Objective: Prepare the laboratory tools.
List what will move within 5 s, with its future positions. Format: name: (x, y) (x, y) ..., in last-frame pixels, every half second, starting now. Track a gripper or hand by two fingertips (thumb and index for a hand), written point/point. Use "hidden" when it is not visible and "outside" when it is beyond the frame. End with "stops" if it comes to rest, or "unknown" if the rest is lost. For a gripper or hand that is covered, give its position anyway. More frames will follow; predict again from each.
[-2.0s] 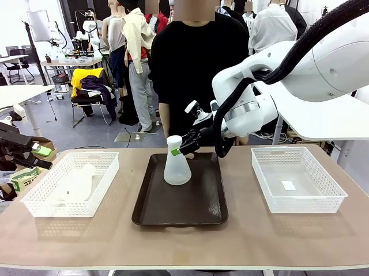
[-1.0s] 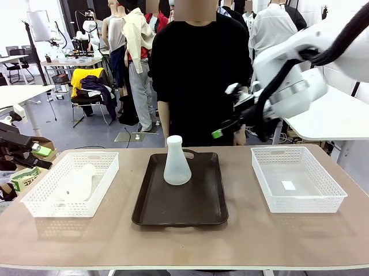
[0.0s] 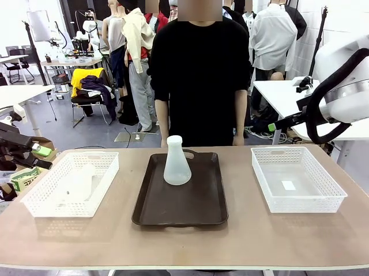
hand on the left: (169, 149)/(165, 155) (167, 147)/(163, 153) (165, 145)/(161, 151) (145, 139)/(138, 146) (125, 133)/(115, 142) (105, 128)/(92, 137) (105, 128)/(91, 138) (105, 129)/(90, 139) (105, 128)/(90, 138) (108, 128)/(94, 138) (113, 127)/(101, 136)
hand on the right: (234, 145)/(237, 151) (234, 145)/(237, 151) (234, 145)/(237, 151) (237, 145)/(240, 151) (240, 145)/(243, 151) (243, 145)/(246, 151) (240, 145)/(243, 151) (237, 144)/(240, 151) stops
robot's left gripper: (50, 154)/(51, 167) (50, 154)/(51, 167) (50, 155)/(51, 168) (48, 159)/(50, 172) (48, 156)/(50, 170) (47, 157)/(50, 170) (47, 157)/(49, 171) (47, 155)/(49, 169) (71, 138)/(56, 148) (87, 157)/(65, 161) (91, 165)/(69, 166)

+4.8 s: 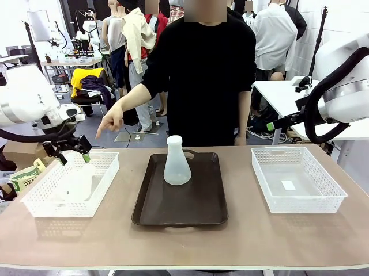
hand on the left: (110, 128)/(96, 138) (118, 126)/(108, 134) (126, 124)/(119, 130) (139, 128)/(134, 134) (157, 141)/(153, 147) (168, 149)/(164, 155) stops
robot's left gripper: (87, 163)/(65, 165) (97, 165)/(75, 167) (99, 170)/(77, 172) (98, 174)/(76, 175) (96, 177)/(81, 178) stops

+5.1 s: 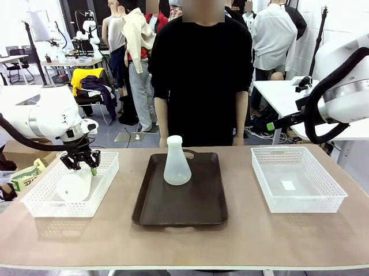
large translucent plastic conical flask: (76, 183) (64, 170) (53, 156) (50, 143) (62, 142) (70, 140) (73, 139) (73, 139) (73, 139) (77, 138) (100, 120)
hand on the left: (167, 148)/(163, 154) (167, 148)/(163, 154) (167, 148)/(163, 154) (167, 148)/(163, 154) (167, 148)/(163, 154) (168, 148)/(164, 154) (169, 147)/(165, 153) (173, 146)/(170, 152) (177, 145)/(174, 151) (173, 144)/(169, 150) (171, 144)/(166, 150)
hand on the right: (233, 144)/(236, 151) (233, 144)/(236, 151) (233, 144)/(236, 151) (233, 144)/(236, 151) (233, 144)/(236, 151) (231, 142)/(236, 145) (224, 114)/(223, 117) (217, 126)/(218, 136) (210, 138)/(213, 154) (209, 136)/(212, 152) (210, 135)/(213, 150)
robot's left gripper: (94, 177)/(82, 178) (84, 168)/(71, 169) (79, 147)/(67, 149) (80, 130)/(70, 132) (94, 129)/(86, 130) (102, 128)/(94, 129) (106, 123)/(98, 126) (106, 124)/(98, 126) (106, 124)/(98, 126) (107, 124)/(98, 126) (126, 94)/(123, 98)

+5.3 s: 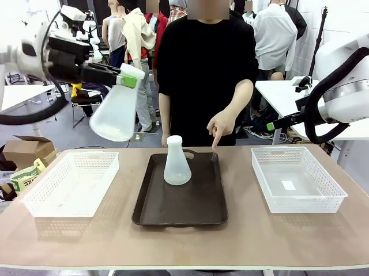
large translucent plastic conical flask: (118, 106) (134, 117) (138, 125) (161, 154) (177, 170) (179, 178) (181, 182) (184, 183) (184, 186) stops
hand on the right: (210, 134)/(213, 150) (210, 134)/(213, 150) (209, 134)/(213, 150) (209, 135)/(212, 150) (208, 136)/(210, 151) (209, 133)/(212, 148) (220, 136)/(223, 146) (235, 142)/(238, 147) stops
robot's left gripper: (140, 79)/(141, 78) (157, 107)/(160, 98) (157, 107)/(160, 98) (182, 150)/(186, 140) (192, 157)/(196, 146) (191, 168)/(196, 159) (188, 171)/(193, 162) (187, 172)/(192, 162) (179, 176)/(189, 161) (175, 178)/(186, 164) (176, 180)/(186, 165)

